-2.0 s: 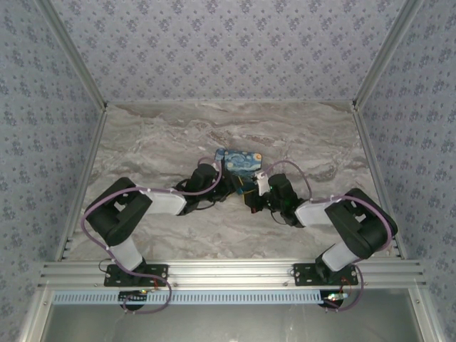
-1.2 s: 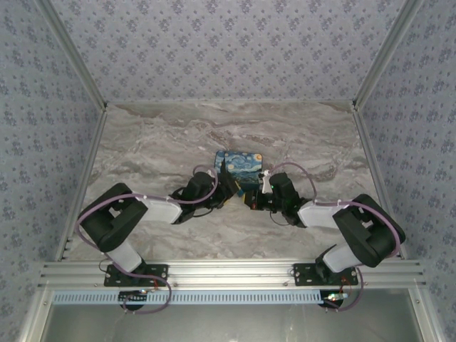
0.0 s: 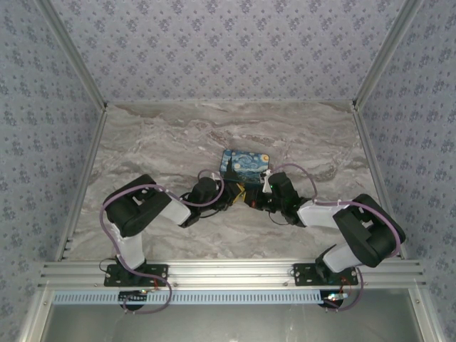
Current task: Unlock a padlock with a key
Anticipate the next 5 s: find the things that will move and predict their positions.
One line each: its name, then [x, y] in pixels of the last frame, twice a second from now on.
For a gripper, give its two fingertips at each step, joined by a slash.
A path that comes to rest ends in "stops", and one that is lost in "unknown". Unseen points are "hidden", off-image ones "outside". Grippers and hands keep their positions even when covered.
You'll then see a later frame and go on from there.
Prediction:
robot's left gripper: [243, 191]/[244, 189] [243, 191]/[244, 190] [239, 190]/[240, 189] [240, 191]/[241, 190] [240, 193]/[240, 192] [241, 192]/[241, 192] [240, 192]/[240, 192] [239, 190]/[240, 190] [238, 189]/[238, 188] [238, 191]/[240, 187] [231, 192]/[238, 179]
robot's right gripper: [243, 197]/[243, 197] [244, 193]/[252, 194] [245, 200]/[257, 189] [249, 207]/[255, 195] [247, 206]/[251, 196] [243, 201]/[244, 197] [243, 198]/[244, 196] [243, 195]/[243, 195] [241, 195]/[241, 194] [242, 194]/[242, 194] [249, 195]/[249, 195]

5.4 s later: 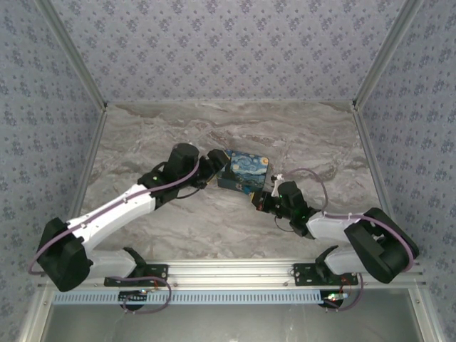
small blue padlock: [245, 190] [247, 193] [244, 197] [244, 196] [244, 196] [242, 196] [237, 196] stops
small silver key: [250, 194] [250, 199] [243, 204] [242, 203] [240, 202] [237, 202] [232, 202] [230, 199] stops
robot's left gripper: [215, 171]/[227, 157] [201, 165]/[215, 152] [202, 161]/[219, 151] [221, 170]/[234, 163] [222, 178]/[233, 172] [207, 177]/[222, 169] [209, 178]/[224, 169] [215, 177]/[227, 169] stops
robot's right gripper: [252, 195]/[252, 195] [253, 199]/[255, 201] [261, 189]/[275, 197] [260, 174]/[274, 181] [251, 164]/[264, 169] [261, 162]/[275, 166] [249, 188]/[260, 188] [241, 191]/[250, 189] [236, 193]/[243, 192] [236, 190]/[241, 190] [239, 190]/[239, 190]

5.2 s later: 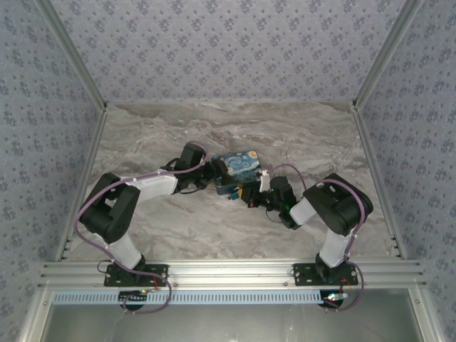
small blue padlock: [235, 195] [238, 195] [244, 191] [254, 188] [266, 189] [270, 200] [265, 218] [259, 229] stops
small silver key: [229, 198] [232, 198] [239, 195] [249, 193] [261, 195] [266, 206] [262, 225] [258, 237] stops
robot's left gripper: [216, 177]/[228, 169] [216, 178]/[228, 169] [216, 178]/[228, 169] [215, 180]/[227, 170] [201, 161]/[218, 152] [182, 161]/[203, 157] [179, 164]/[199, 160] [177, 168]/[198, 163] [176, 168]/[197, 163] [176, 168]/[197, 163] [161, 164]/[185, 160]
robot's right gripper: [239, 190]/[239, 190] [242, 190]/[243, 190] [249, 187]/[249, 187] [259, 184]/[259, 184] [271, 185]/[271, 186] [274, 191]/[274, 191] [268, 217]/[268, 217] [260, 224]/[260, 224] [256, 221]/[256, 221] [254, 220]/[257, 220] [260, 193]/[275, 193]

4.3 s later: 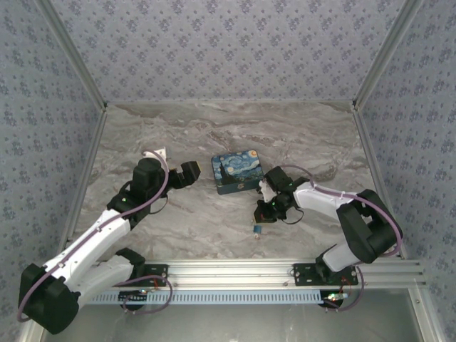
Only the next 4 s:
robot's left gripper: [176, 168]/[197, 163] [173, 170]/[195, 165] [140, 159]/[168, 156] [133, 166]/[162, 169] [126, 175]/[153, 174] [132, 173]/[157, 172] [134, 165]/[159, 165] [127, 160]/[152, 158] [128, 161]/[153, 159]
robot's right gripper: [256, 221]/[256, 221] [253, 210]/[263, 209] [278, 175]/[298, 176] [305, 168]/[332, 171] [308, 175]/[334, 178] [302, 169]/[326, 169] [304, 161]/[328, 161] stops

